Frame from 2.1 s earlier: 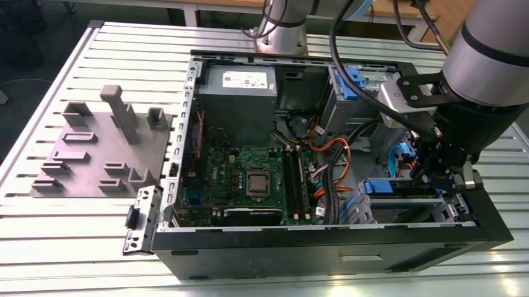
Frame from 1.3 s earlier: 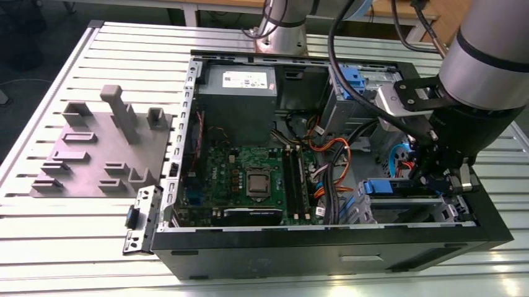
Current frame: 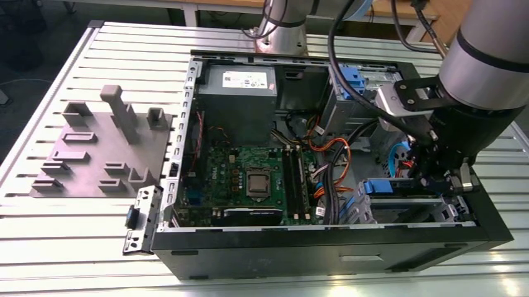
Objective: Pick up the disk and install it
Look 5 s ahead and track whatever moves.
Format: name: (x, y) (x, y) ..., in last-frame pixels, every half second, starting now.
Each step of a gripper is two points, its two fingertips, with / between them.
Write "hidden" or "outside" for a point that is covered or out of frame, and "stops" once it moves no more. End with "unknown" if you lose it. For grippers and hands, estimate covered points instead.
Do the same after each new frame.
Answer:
gripper: (417, 177)/(420, 185) (418, 175)/(421, 183) (418, 173)/(422, 182) (419, 176)/(420, 178) (419, 177)/(419, 177) (419, 177)/(419, 177) (419, 177)/(419, 177) (418, 177)/(418, 177) (417, 177)/(417, 177) (419, 175)/(419, 175) (423, 171)/(423, 171)

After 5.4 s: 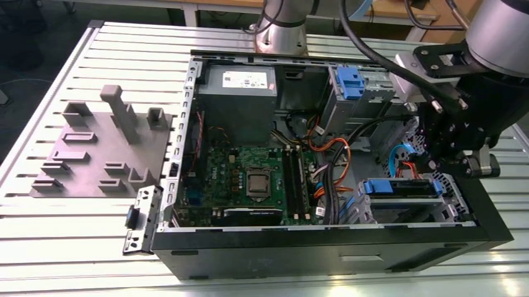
gripper: (426, 168)/(426, 169) (424, 168)/(424, 168) (421, 167)/(422, 168) (421, 167)/(421, 168) (421, 167)/(421, 168) (421, 167)/(421, 168) (418, 167)/(418, 168) (418, 165)/(418, 166) (416, 160)/(416, 161) (414, 156)/(414, 156) (414, 154)/(414, 154)

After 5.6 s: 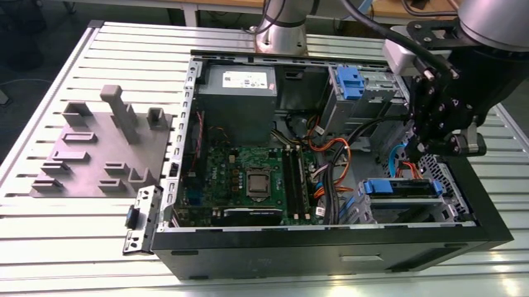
gripper: (414, 153)/(414, 153) (413, 150)/(415, 156) (410, 144)/(417, 160) (406, 144)/(414, 163) (406, 145)/(414, 163) (405, 151)/(410, 161) (406, 155)/(407, 159) (406, 156)/(408, 160) (407, 161)/(408, 164) (405, 164)/(406, 167) (404, 166)/(406, 169)

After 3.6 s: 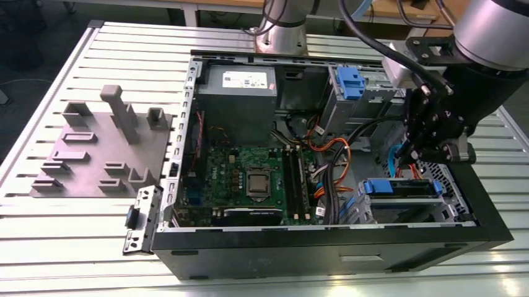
gripper: (406, 157)/(408, 160) (407, 162)/(408, 165) (404, 164)/(406, 168) (404, 166)/(406, 170) (403, 168)/(405, 172) (404, 171)/(406, 175) (404, 174)/(406, 178) (404, 176)/(406, 180) stops

